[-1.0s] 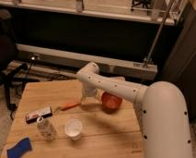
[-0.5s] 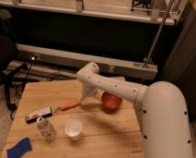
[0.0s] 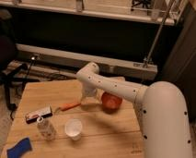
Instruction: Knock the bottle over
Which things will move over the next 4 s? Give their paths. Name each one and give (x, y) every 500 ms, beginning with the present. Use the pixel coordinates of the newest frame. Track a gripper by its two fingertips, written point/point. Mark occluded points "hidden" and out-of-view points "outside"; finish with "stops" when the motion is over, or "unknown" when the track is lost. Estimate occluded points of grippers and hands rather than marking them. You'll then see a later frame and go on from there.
robot's right gripper: (97, 101)/(78, 103) (97, 101)/(78, 103) (97, 101)/(78, 103) (84, 98)/(65, 103) (67, 100)/(55, 107) (46, 111)/(45, 112) (38, 121)/(37, 123) (36, 131)/(35, 133) (35, 124)/(34, 125)

